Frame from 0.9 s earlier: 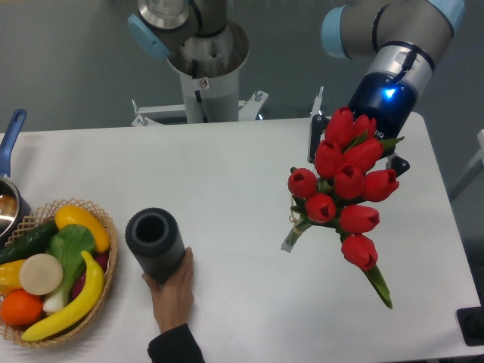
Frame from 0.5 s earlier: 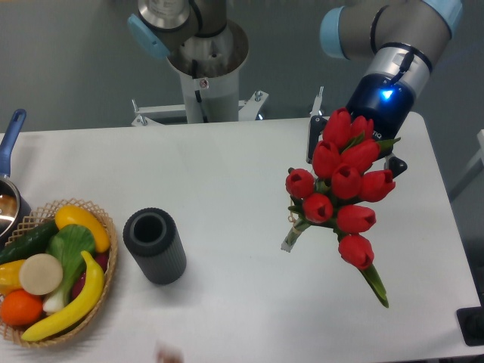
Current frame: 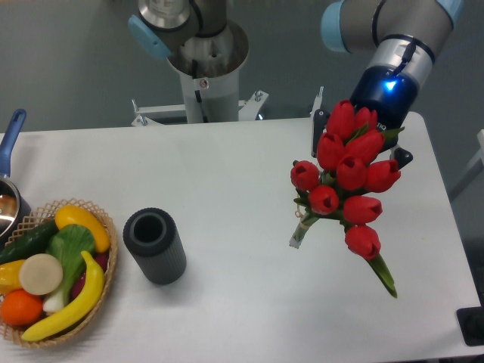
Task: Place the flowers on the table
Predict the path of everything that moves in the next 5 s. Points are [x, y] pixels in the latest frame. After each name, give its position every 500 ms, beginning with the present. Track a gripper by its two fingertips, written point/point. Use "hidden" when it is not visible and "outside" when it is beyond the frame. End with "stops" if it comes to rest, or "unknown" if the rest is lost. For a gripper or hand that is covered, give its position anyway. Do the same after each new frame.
red tulip bouquet: [346, 191] [363, 192] [378, 197] [357, 209] [337, 209] [321, 219] [305, 229] [295, 234] [291, 233] [287, 231] [287, 231]
gripper: [344, 204]/[318, 190] [365, 199]/[338, 191] [388, 194]/[361, 191] [371, 201]/[348, 198] [363, 193]/[344, 189] [341, 212]/[324, 205] [326, 222]/[311, 214] [315, 225]/[299, 216] [321, 226]/[288, 205] [353, 228]/[314, 209] [379, 202]/[338, 178]

